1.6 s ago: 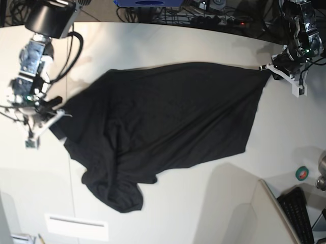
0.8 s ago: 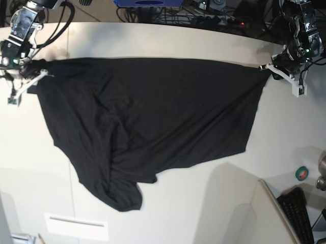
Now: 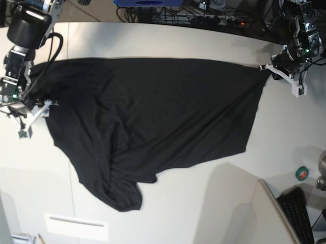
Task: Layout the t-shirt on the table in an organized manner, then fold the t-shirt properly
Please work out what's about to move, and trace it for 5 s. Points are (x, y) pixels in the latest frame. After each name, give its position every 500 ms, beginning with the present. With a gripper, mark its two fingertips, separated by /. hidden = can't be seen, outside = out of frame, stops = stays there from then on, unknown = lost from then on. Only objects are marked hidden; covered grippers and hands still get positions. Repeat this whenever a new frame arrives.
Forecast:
black t-shirt: (145, 118) (146, 124) (148, 129) (150, 133) (155, 134) (160, 135) stops
robot's left gripper: (275, 78)/(274, 78) (274, 76)/(274, 76) (278, 87)/(277, 87) (285, 85)/(284, 86) (279, 82)/(278, 82) (279, 82)/(278, 82) (279, 82)/(278, 82) (279, 82)/(278, 82) (286, 72)/(259, 78) (279, 55)/(259, 64) (276, 68)/(258, 78)
robot's right gripper: (45, 119)/(29, 118) (46, 115)/(44, 115) (42, 149)/(41, 149) (75, 187)/(74, 187) (72, 177)/(58, 179) (45, 133)/(31, 129) (52, 125)/(39, 121) (54, 122)/(53, 122) (50, 111)/(49, 111) (49, 109)/(48, 109) (49, 109)/(48, 109)

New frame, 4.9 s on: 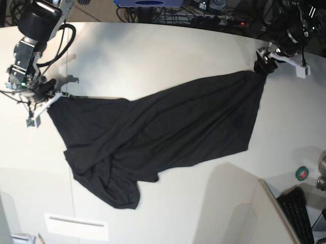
black t-shirt: (159, 134) (154, 133) (148, 133) (144, 149) (137, 187) (114, 215) (112, 201) (118, 183) (125, 165) (127, 161) (128, 161)
robot's left gripper: (277, 64)/(258, 74) (262, 73)/(249, 79) (261, 79)/(260, 79) (257, 136)/(256, 136) outside outside (224, 127)/(223, 127) (222, 108)/(221, 108) (270, 94)/(241, 94) (237, 130)/(237, 130) (241, 137)/(241, 137)
robot's right gripper: (49, 109)/(48, 109) (49, 108)/(48, 108) (32, 100)/(31, 100) (21, 151)/(20, 151) outside outside (11, 116)/(11, 116) (16, 97)/(16, 96) (17, 88)/(10, 86) (56, 120)/(56, 120) (62, 119)/(62, 119)

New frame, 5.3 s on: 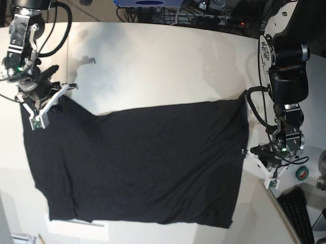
robot's left gripper: (259, 164)/(259, 164) (248, 118)/(248, 118) (251, 129)/(251, 129) (234, 129)/(234, 129) (243, 139)/(243, 139) (266, 113)/(266, 113) (264, 96)/(244, 104) (247, 104)/(229, 113) (231, 107)/(231, 108) (234, 106)/(234, 107) (237, 103)/(236, 103)
robot's right gripper: (59, 115)/(59, 115) (43, 116)/(43, 116) (44, 115)/(44, 115) (43, 116)/(43, 116) (44, 115)/(44, 115) (38, 113)/(38, 113) (39, 113)/(39, 113) (31, 122)/(31, 122) (24, 133)/(11, 126) (35, 130)/(22, 124) (26, 122)/(26, 122)

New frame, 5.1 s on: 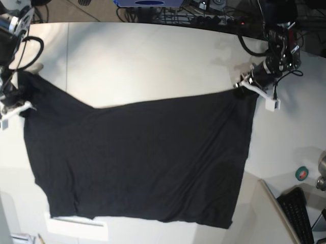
black t-shirt: (133, 155) (136, 135) (141, 159) (137, 193) (108, 232) (116, 190) (126, 156) (131, 142) (131, 140) (130, 150) (130, 155)
robot's left gripper: (238, 97)/(238, 97) (243, 76)/(243, 76) (259, 137)/(259, 137) (234, 213)/(234, 213) outside (237, 168)/(236, 168) (229, 115)/(229, 115) (249, 92)/(249, 92) (254, 84)/(254, 84) (253, 109)/(252, 109) (250, 124)/(249, 124)
robot's right gripper: (24, 116)/(24, 116) (21, 84)/(20, 84) (2, 135)/(2, 135) outside outside outside (5, 96)/(5, 96) (13, 72)/(12, 72) (7, 78)/(7, 78) (2, 115)/(1, 115) (11, 133)/(11, 133)

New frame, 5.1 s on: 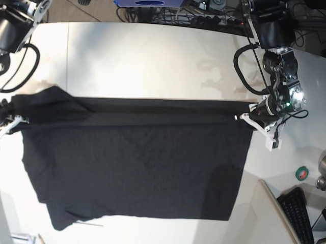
black t-shirt: (130, 156) (130, 158) (130, 160) (130, 160) (130, 160) (130, 160) (130, 160) (130, 160) (130, 160) (130, 160) (126, 191)
robot's left gripper: (249, 127)/(249, 128) (236, 134)/(236, 134) (238, 144)/(234, 143) (274, 127)/(253, 141) (267, 103)/(250, 119) (255, 117)/(245, 128) (244, 120)/(244, 121) (244, 120)/(244, 121) (246, 120)/(246, 120) (247, 129)/(246, 130) (260, 177)/(259, 178)
robot's right gripper: (10, 135)/(10, 135) (24, 144)/(24, 144) (28, 148)/(23, 147) (7, 138)/outside (11, 110)/(2, 96) (14, 106)/(6, 93) (14, 109)/(10, 96) (17, 110)/(12, 96) (21, 108)/(19, 103) (9, 124)/(9, 124) outside

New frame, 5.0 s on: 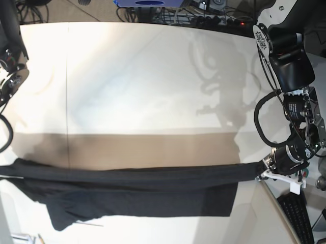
black t-shirt: (126, 191) (131, 161) (135, 132) (138, 118) (140, 105) (140, 102) (141, 102) (141, 102) (142, 101) (145, 99) (145, 98)
robot's left gripper: (260, 177)/(259, 178) (264, 133)/(263, 133) (263, 91)/(262, 91) (273, 76)/(272, 77) (273, 67)/(272, 68) (288, 62)/(275, 72) (288, 108)/(279, 115) (284, 113)/(284, 113) (282, 108)/(282, 108) (282, 110)/(282, 110) (289, 106)/(281, 112)
robot's right gripper: outside outside (10, 85)/(9, 84) (10, 62)/(10, 61) (12, 47)/(11, 46) (0, 53)/outside (18, 147)/(8, 140) (34, 136)/(24, 130) (30, 134)/(30, 134) (40, 107)/(40, 107) (35, 148)/(24, 140)

